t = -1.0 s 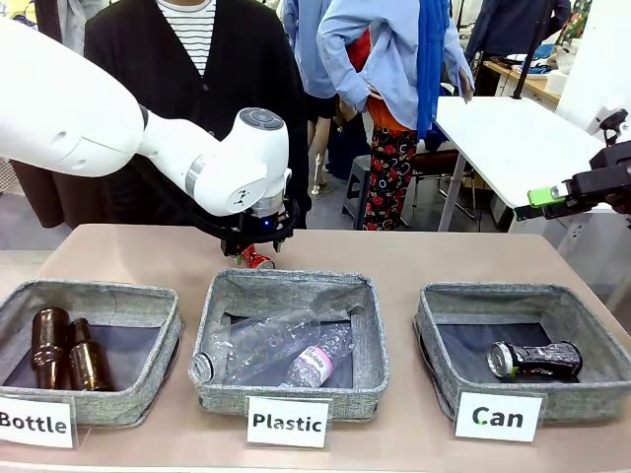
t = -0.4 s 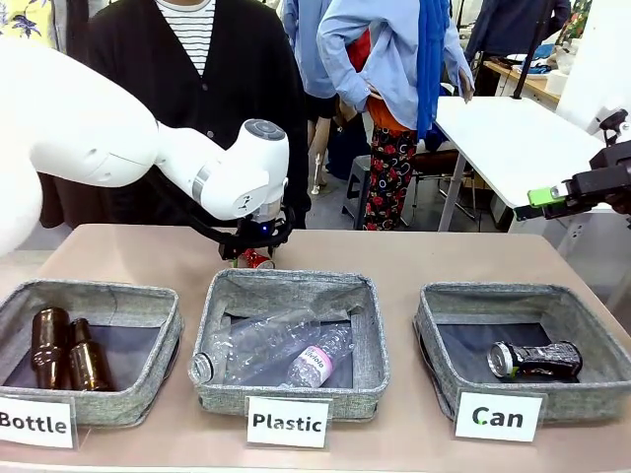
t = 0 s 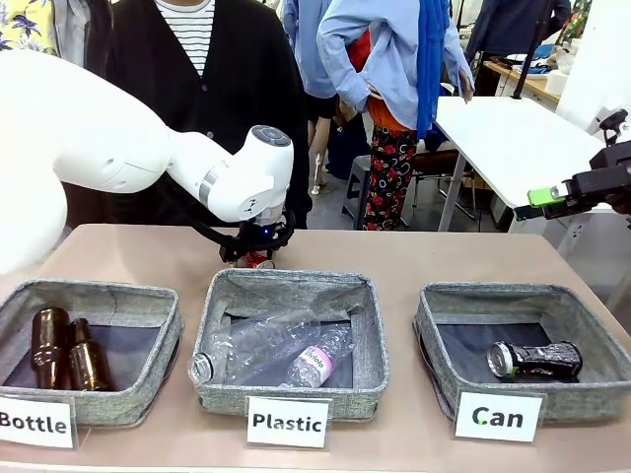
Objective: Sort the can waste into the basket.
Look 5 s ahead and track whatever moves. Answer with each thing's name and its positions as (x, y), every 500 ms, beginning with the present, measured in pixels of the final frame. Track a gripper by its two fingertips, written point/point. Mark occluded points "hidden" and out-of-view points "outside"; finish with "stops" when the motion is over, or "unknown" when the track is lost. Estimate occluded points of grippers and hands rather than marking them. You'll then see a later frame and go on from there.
red drink can: (254, 257) (255, 258) (243, 249) (231, 240) (219, 232) (210, 235) (210, 235) (270, 220) (385, 235) (488, 273) (515, 303)
robot's left gripper: (264, 263)/(239, 269) (256, 263)/(245, 265) (253, 260)/(244, 261) (246, 234)/(235, 235) (238, 238)/(226, 235) (229, 246)/(221, 242) (229, 246)/(220, 242) (245, 241)/(237, 236) (413, 245)/(407, 235) (507, 291)/(501, 282) (545, 327)/(527, 306)
robot's right gripper: (515, 215)/(528, 198) (515, 215)/(528, 198) (515, 215)/(528, 198) (515, 215)/(528, 198) (515, 215)/(528, 198) (515, 215)/(528, 198) (515, 215)/(528, 198) (541, 227)/(552, 207) outside outside outside

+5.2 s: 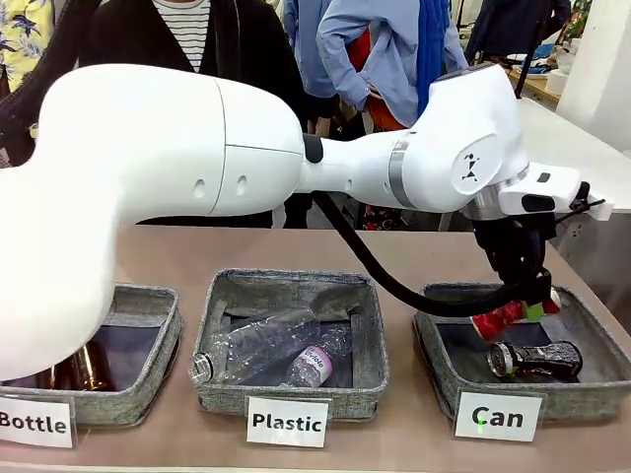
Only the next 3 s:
red drink can: (515, 311) (485, 334) (479, 338) stops
robot's left gripper: (545, 320)/(516, 288) (544, 317)/(516, 286) (539, 297)/(508, 268) (437, 238)/(414, 222) (247, 200)/(231, 208) (109, 209)/(103, 252) (126, 201)/(118, 243)
robot's right gripper: outside outside outside (595, 221)/(589, 200) (484, 231)/(477, 201) (429, 249)/(426, 204) (430, 247)/(427, 201)

